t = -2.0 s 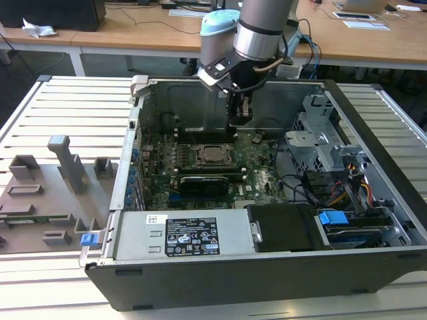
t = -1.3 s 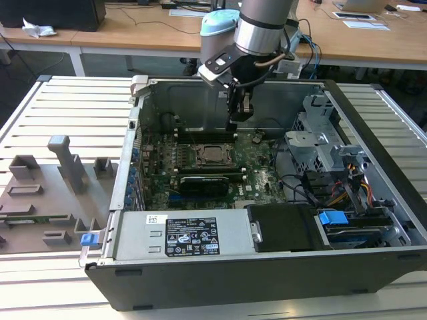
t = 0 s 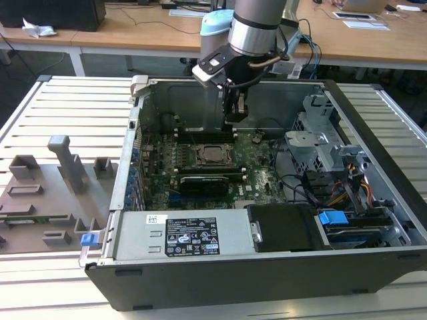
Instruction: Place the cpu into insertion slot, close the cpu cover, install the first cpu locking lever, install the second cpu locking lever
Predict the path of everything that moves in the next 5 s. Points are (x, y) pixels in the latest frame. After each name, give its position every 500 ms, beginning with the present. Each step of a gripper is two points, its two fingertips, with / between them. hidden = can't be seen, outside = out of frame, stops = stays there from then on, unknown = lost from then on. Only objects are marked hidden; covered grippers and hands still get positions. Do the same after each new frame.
gripper: (226, 132)/(225, 132) (211, 134)/(211, 134) (209, 134)/(209, 134) (216, 135)/(216, 134) stops

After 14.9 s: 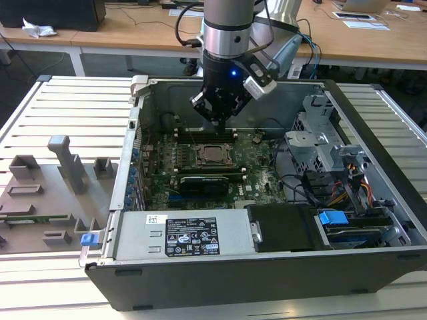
metal cpu locking lever: (229, 153) (229, 153) (229, 153) (229, 153) (229, 153) (229, 153) (229, 153) (229, 153) (219, 158) (213, 161) (213, 161)
gripper: (220, 133)/(220, 134) (220, 134)/(220, 134) (220, 134)/(220, 134) (220, 134)/(220, 134) (220, 134)/(220, 134) (220, 133)/(219, 133) (219, 132)/(219, 132) (218, 132)/(218, 132) (211, 132)/(211, 132) (200, 132)/(200, 132) (191, 132)/(191, 132)

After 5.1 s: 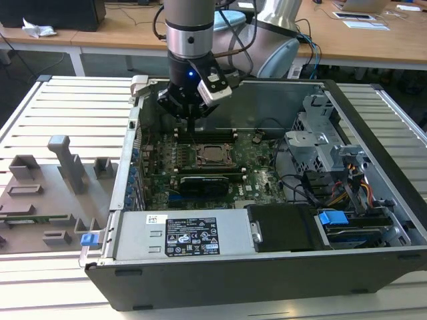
metal cpu locking lever: (192, 137) (192, 137) (192, 137) (192, 137) (192, 137) (193, 137) (201, 138) (209, 139) stops
gripper: (190, 132)/(190, 132) (184, 132)/(184, 132) (180, 132)/(180, 132) (179, 127)/(178, 127) (180, 125)/(180, 126) (186, 125)/(186, 125) (193, 125)/(193, 125) (201, 126)/(201, 126) stops

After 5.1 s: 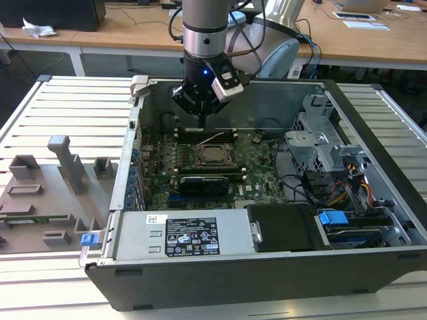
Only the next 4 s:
gripper: (203, 128)/(202, 128) (203, 129)/(202, 129) (203, 130)/(202, 130) (203, 132)/(202, 132) (202, 135)/(202, 135) (203, 138)/(203, 138) (206, 138)/(206, 138) (210, 139)/(210, 139) (213, 140)/(212, 140)

